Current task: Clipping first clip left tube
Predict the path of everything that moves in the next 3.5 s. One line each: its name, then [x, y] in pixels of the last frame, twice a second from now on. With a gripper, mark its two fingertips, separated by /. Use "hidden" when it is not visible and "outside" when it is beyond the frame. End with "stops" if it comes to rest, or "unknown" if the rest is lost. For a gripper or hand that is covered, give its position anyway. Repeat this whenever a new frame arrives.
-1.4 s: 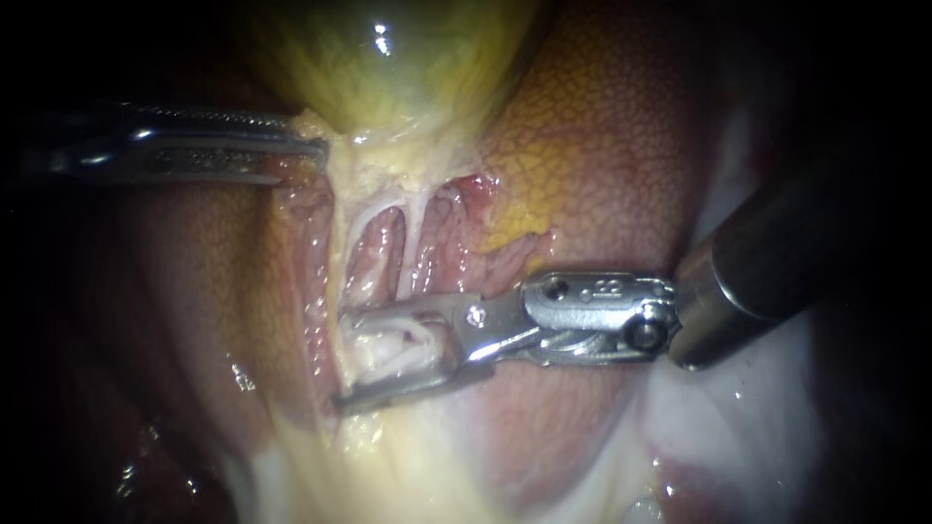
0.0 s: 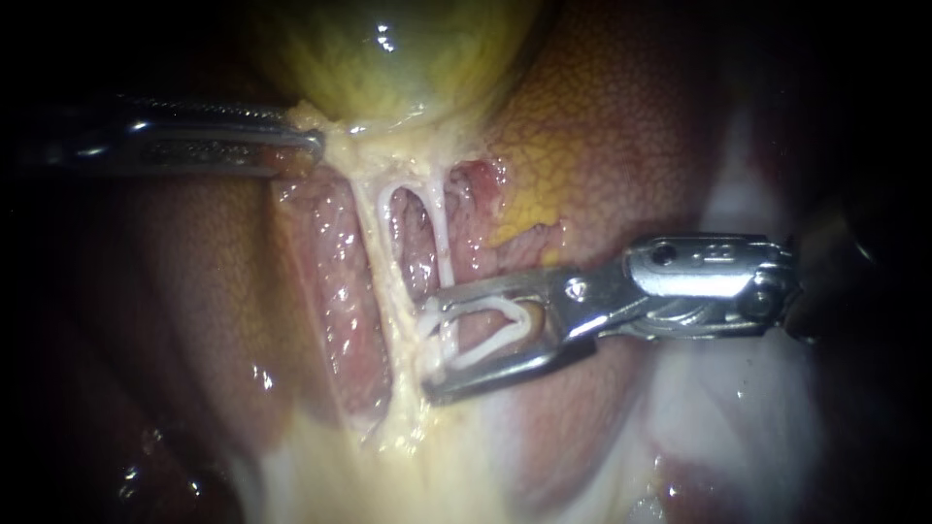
white surgical clip: [475, 332] [489, 325] [482, 313] [469, 303] [444, 325] [420, 364] [406, 399] [399, 396]
right gripper: [422, 304]/[430, 394] [433, 298]/[440, 390] [431, 287]/[435, 373] [417, 278]/[427, 360] [386, 303]/[404, 389] [356, 342]/[382, 433] [339, 382]/[370, 468] [331, 398]/[348, 446]

